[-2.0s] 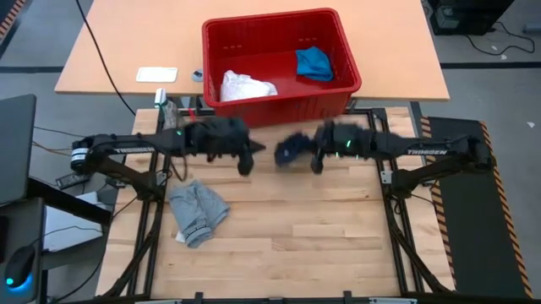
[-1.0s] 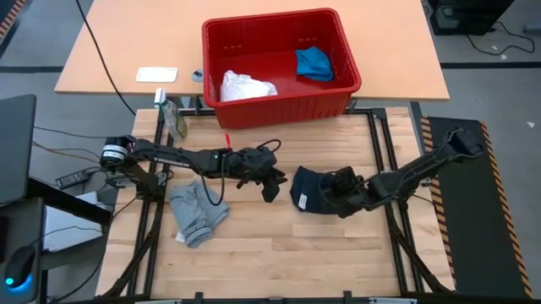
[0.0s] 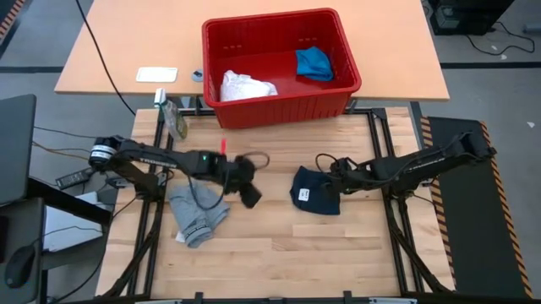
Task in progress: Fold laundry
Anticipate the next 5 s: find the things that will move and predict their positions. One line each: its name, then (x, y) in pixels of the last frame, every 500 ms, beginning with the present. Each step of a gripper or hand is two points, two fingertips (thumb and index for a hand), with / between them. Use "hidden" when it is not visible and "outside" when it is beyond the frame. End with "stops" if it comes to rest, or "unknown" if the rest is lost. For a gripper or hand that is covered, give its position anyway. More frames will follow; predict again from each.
navy shorts: (316, 192) (316, 192) (304, 210) (299, 211) (298, 211) (298, 211) (299, 211) (298, 212) (294, 214) (273, 209) (242, 202)
gray shorts: (198, 213) (198, 213) (198, 215) (208, 227) (212, 233) stops
robot's left gripper: (252, 187)/(255, 191) (228, 214)/(231, 217) (209, 208)/(212, 212) (226, 227)/(228, 232) (227, 230)/(228, 235) (257, 204)/(261, 215) (276, 199)/(281, 210) (285, 201)/(287, 207) (288, 205)/(288, 206) (271, 199)/(271, 200) (225, 203)/(225, 204)
robot's right gripper: (322, 190)/(332, 186) (319, 195)/(325, 191) (309, 218)/(314, 213) (300, 213)/(306, 210) (303, 204)/(309, 203) (315, 207)/(325, 204) (313, 204)/(327, 201) (303, 211)/(314, 207) (304, 210)/(305, 209) (279, 206)/(280, 205) (249, 195)/(250, 194)

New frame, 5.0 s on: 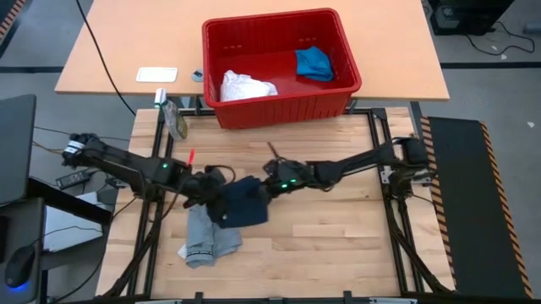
navy shorts: (242, 202) (216, 219) (211, 228) (210, 228) (206, 227) (202, 228) stops
robot's left gripper: (225, 203)/(225, 204) (198, 223)/(198, 224) (185, 223)/(190, 231) (198, 216)/(202, 226) (204, 221)/(210, 228) (205, 220)/(212, 227) (223, 188)/(231, 193) (247, 153)/(253, 158) (249, 99)/(253, 104) (263, 81)/(267, 86) (267, 99)/(271, 103)
robot's right gripper: (249, 195)/(250, 194) (217, 219)/(218, 218) (217, 223)/(221, 219) (210, 225)/(216, 216) (223, 235)/(229, 226) (236, 222)/(241, 208) (242, 180)/(244, 166) (257, 139)/(261, 127) (265, 96)/(271, 88) (289, 65)/(296, 61) (315, 64)/(322, 61)

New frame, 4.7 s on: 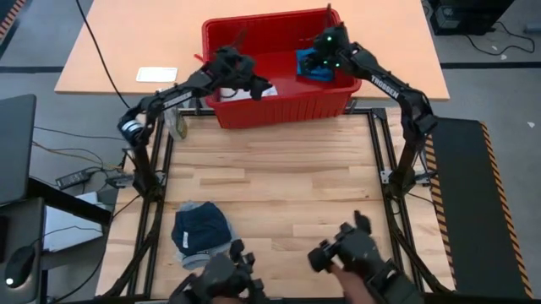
bright blue shorts: (314, 64) (314, 64) (314, 64) (316, 66) (317, 68) (316, 66) (310, 62) (298, 54) (299, 97) (312, 181) (313, 207)
white garment: (247, 89) (247, 94) (248, 100) (250, 102) stops
hand on the left: (245, 295)/(232, 283) (240, 294)/(227, 285) (235, 293)/(223, 286) (238, 290)/(224, 282) (239, 289)/(225, 280) (238, 290)/(225, 280) (235, 290)/(223, 281) (225, 296)/(215, 287) (203, 297)/(198, 293) outside outside
hand on the right: (330, 266)/(351, 253) (336, 273)/(355, 261) (341, 280)/(358, 269) (341, 280)/(358, 268) (345, 268)/(360, 256) (346, 253)/(361, 242) (345, 250)/(361, 238) (350, 275)/(365, 259) outside outside outside
robot's left gripper: (268, 81)/(272, 85) (261, 106)/(264, 110) (254, 105)/(258, 110) (257, 85)/(263, 91) (253, 97)/(258, 102) (253, 98)/(258, 103) (253, 94)/(258, 99) (252, 74)/(257, 80) (252, 73)/(256, 82) (262, 107)/(265, 116) (256, 158)/(261, 165)
robot's right gripper: (303, 59)/(310, 56) (314, 70)/(321, 67) (311, 91)/(317, 89) (313, 111)/(319, 109) (313, 84)/(319, 77) (315, 79)/(320, 73) (315, 70)/(315, 70) (306, 48)/(306, 48) (301, 82)/(301, 82) (313, 171)/(313, 171) (314, 195)/(315, 194)

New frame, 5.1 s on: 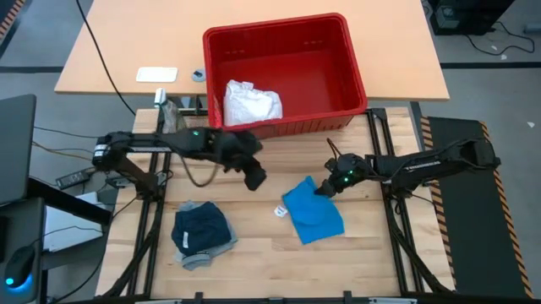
bright blue shorts: (313, 212) (311, 209) (311, 209) (308, 204) (302, 187) (301, 173) (303, 163) (304, 154) (302, 152) (300, 151) (298, 149)
robot's left gripper: (259, 163)/(264, 170) (274, 181)/(279, 187) (271, 182)/(276, 187) (268, 184)/(272, 190) (270, 179)/(274, 185) (289, 169)/(292, 178) (293, 158)/(293, 159) (289, 146)/(292, 155) (288, 133)/(294, 149) (291, 127)/(297, 144) (297, 128)/(297, 129)
robot's right gripper: (314, 193)/(316, 192) (311, 175)/(316, 170) (300, 186)/(303, 181) (299, 189)/(300, 188) (299, 167)/(299, 167) (302, 158)/(302, 157) (304, 146)/(304, 145) (309, 133)/(310, 133) (311, 131)/(311, 130) (308, 136)/(308, 136) (309, 130)/(310, 129)

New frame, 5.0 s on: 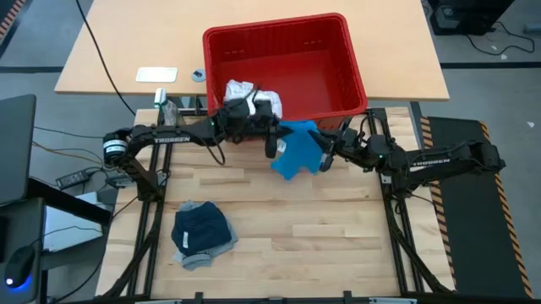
bright blue shorts: (298, 149) (284, 175) (276, 208) (272, 208) (271, 197) (273, 194) (278, 204) (283, 214) (287, 220) stops
robot's left gripper: (297, 128)/(297, 129) (288, 187)/(288, 189) (286, 210)/(285, 213) (280, 215)/(279, 218) (278, 211)/(277, 215) (284, 179)/(282, 193) (274, 217)/(271, 233) (275, 223)/(271, 239) (275, 231)/(264, 244) (279, 243)/(270, 254) (279, 245)/(278, 246)
robot's right gripper: (309, 130)/(310, 129) (304, 186)/(306, 181) (303, 208)/(306, 204) (297, 226)/(296, 218) (288, 211)/(288, 211) (290, 170)/(290, 170) (299, 225)/(299, 225) (303, 251)/(300, 244) (303, 256)/(298, 242) (296, 265)/(293, 250) (292, 254)/(292, 252)

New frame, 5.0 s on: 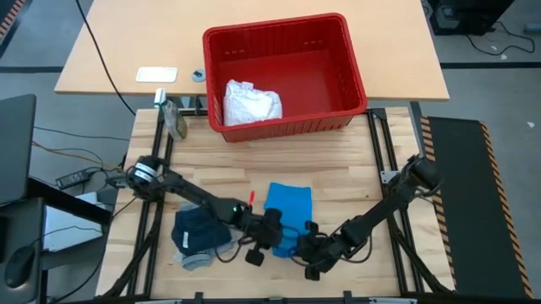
bright blue shorts: (288, 220) (287, 201) (287, 182) (289, 178) (291, 173) (285, 168) (281, 168) (278, 170) (281, 174) (280, 184) (280, 191)
robot's left gripper: (279, 245)/(278, 246) (283, 222)/(283, 224) (284, 197)/(285, 199) (276, 176)/(278, 181) (276, 182)/(277, 186) (275, 181)/(275, 185) (267, 175)/(267, 178) (279, 170)/(280, 173) (279, 182)/(280, 184) (266, 178)/(268, 185) (262, 181)/(272, 192)
robot's right gripper: (292, 254)/(292, 252) (298, 215)/(298, 215) (298, 187)/(299, 187) (304, 200)/(304, 200) (298, 169)/(299, 169) (288, 156)/(290, 156) (286, 154)/(289, 153) (288, 164)/(291, 162) (294, 186)/(298, 184) (297, 188)/(301, 185) (292, 195)/(303, 189)

